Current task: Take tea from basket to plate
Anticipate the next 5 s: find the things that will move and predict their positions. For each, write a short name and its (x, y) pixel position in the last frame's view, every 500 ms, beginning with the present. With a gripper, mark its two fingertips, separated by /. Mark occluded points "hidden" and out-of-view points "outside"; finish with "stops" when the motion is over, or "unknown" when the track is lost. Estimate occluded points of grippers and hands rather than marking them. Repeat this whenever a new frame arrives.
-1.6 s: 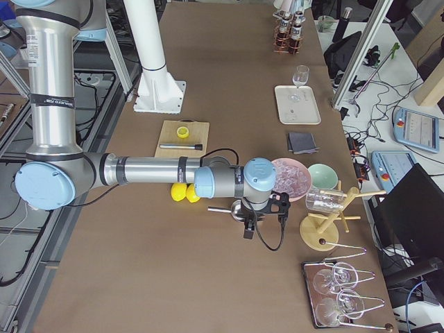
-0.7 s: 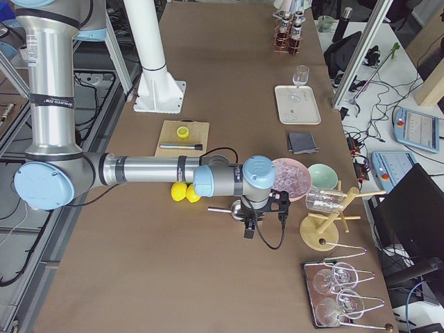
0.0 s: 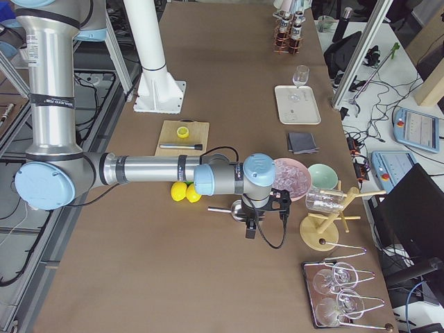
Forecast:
robot's left gripper: (241, 3)/(240, 8) (241, 3)/(241, 8) (241, 3)/(241, 8) (242, 2)/(242, 7) outside/(253, 3) outside outside (289, 1)/outside (289, 10)/(303, 6) stops

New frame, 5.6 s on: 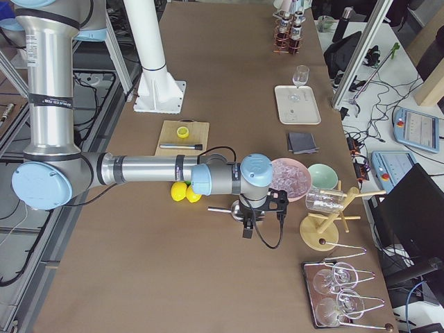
copper wire basket: (287, 35) (282, 34) (276, 34) (269, 38) (257, 53) (245, 67) (234, 80) (225, 86) stops
tea bottle: (295, 36) (290, 36) (285, 36) (278, 41) (267, 57) (255, 73) (244, 87) (237, 95) stops
tea bottle: (282, 30) (277, 29) (271, 28) (263, 32) (251, 47) (238, 62) (226, 75) (219, 81) stops
tea bottle: (296, 24) (291, 23) (286, 22) (279, 25) (267, 40) (255, 54) (243, 67) (236, 74) stops
robot's left gripper: (293, 9)/(298, 8) (294, 5)/(297, 4) (286, 1)/outside (267, 12)/(271, 11) (253, 23)/(257, 22) (245, 38)/(249, 37) (237, 51)/(241, 51) (235, 58)/(239, 57) stops
robot's right gripper: (250, 210)/(247, 234) (250, 210)/(247, 234) (250, 210)/(248, 233) (250, 210)/(248, 233) (250, 209)/(248, 233) (251, 208)/(249, 232) (251, 205)/(249, 229) (250, 205)/(248, 229) (250, 205)/(249, 228) (254, 200)/(253, 224) (260, 192)/(261, 215)

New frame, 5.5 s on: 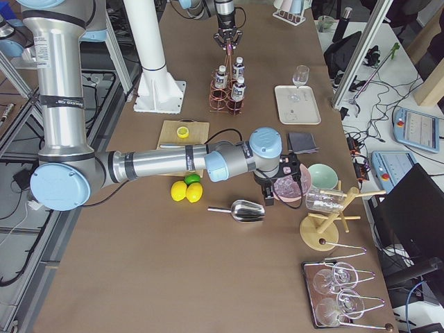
robot's left gripper: (229, 59)/(234, 58) (227, 59)/(231, 59) (226, 60)/(230, 59) (224, 60)/(228, 59) (222, 60)/(227, 60) (222, 61)/(226, 60) stops
robot's right gripper: (263, 181)/(267, 204) (267, 154)/(276, 173) (261, 136)/(275, 152) (258, 125)/(274, 137) (250, 105)/(268, 111) (243, 95)/(262, 100) (230, 82)/(247, 88) (221, 76)/(239, 81) (220, 74)/(238, 77) (217, 78)/(234, 80) (218, 81)/(234, 83)

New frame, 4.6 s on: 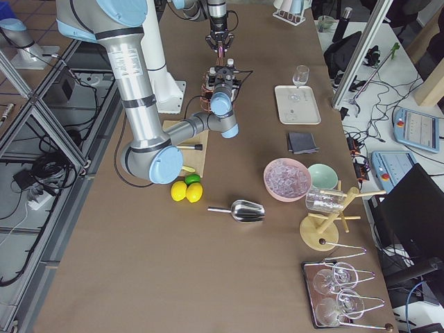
copper wire basket: (219, 89) (219, 89) (219, 90) (219, 90) (219, 90) (219, 90) (220, 90) (220, 89) (222, 87) (233, 78) (247, 62)
tea bottle: (228, 98) (228, 98) (228, 99) (229, 97) (230, 93) (234, 85) (249, 77) (278, 90) (303, 100) (309, 98) (303, 96)
tea bottle: (211, 86) (211, 86) (211, 87) (211, 87) (211, 87) (212, 87) (212, 86) (212, 85) (214, 83) (225, 73) (239, 56)
tea bottle: (229, 77) (229, 77) (228, 77) (228, 77) (228, 77) (229, 77) (229, 77) (229, 76) (231, 74) (242, 64) (255, 48)
robot's left gripper: (220, 62)/(225, 61) (220, 62)/(224, 62) (219, 63)/(223, 63) (219, 63)/(223, 63) (219, 63)/(223, 63) (219, 63)/(223, 63) (218, 63)/(223, 63) (218, 63)/(222, 63) (223, 58)/(227, 57) (233, 46)/(238, 46) (247, 32)/(252, 32)
robot's right gripper: (217, 79)/(234, 81) (219, 82)/(235, 83) (222, 82)/(235, 83) (226, 81)/(232, 81) (229, 78)/(236, 79) (233, 62)/(239, 64) (247, 52)/(254, 53) (283, 65)/(290, 67) (306, 80)/(313, 82) (313, 79)/(319, 82) (309, 78)/(315, 80)

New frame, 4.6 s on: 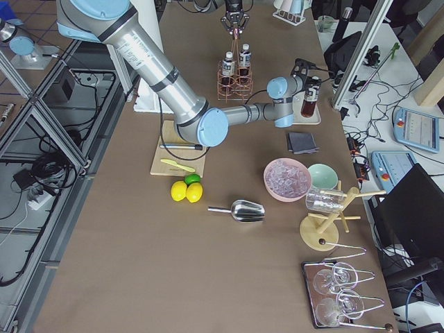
copper wire basket: (235, 76) (250, 58) (262, 45) (268, 40) (275, 36) (282, 32) (288, 29) stops
tea bottle: (310, 98) (302, 96) (296, 95) (296, 97) stops
tea bottle: (227, 71) (242, 52) (255, 39) (262, 34) (270, 29) (277, 25) (283, 24) stops
tea bottle: (244, 62) (258, 44) (270, 32) (277, 28) (284, 24) (291, 21) (296, 19) stops
robot's left gripper: (236, 44)/(240, 43) (251, 29)/(255, 28) (264, 14)/(268, 13) (275, 7)/(278, 7) (283, 5)/(287, 5) (291, 3)/(294, 3) (295, 2)/(298, 2) (294, 2)/(300, 1) outside outside outside
robot's right gripper: (314, 79)/(319, 81) (307, 78)/(313, 80) (298, 78)/(303, 81) (297, 81)/(302, 84) (293, 79)/(305, 84) (298, 80)/(314, 86) (302, 95)/(318, 101) (297, 96)/(312, 105) (283, 105)/(294, 118) (269, 127)/(277, 143) (254, 157)/(259, 176)

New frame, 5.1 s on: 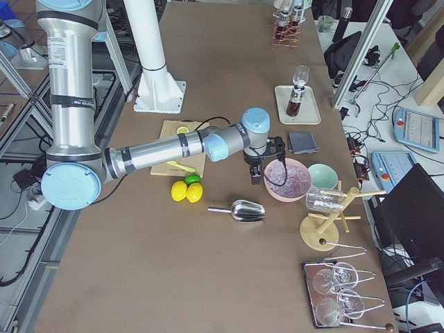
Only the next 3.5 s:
robot's left gripper: outside outside/(256, 4) (242, 3)/(244, 7) (239, 3)/(241, 7) (235, 5)/(235, 9) (231, 5)/(231, 9) stops
robot's right gripper: (252, 162)/(255, 182) (244, 188)/(242, 210) (228, 213)/(222, 236) (222, 224)/(220, 249) (220, 230)/(219, 254) (221, 230)/(220, 254) (221, 232)/(219, 257) (221, 233)/(219, 258)

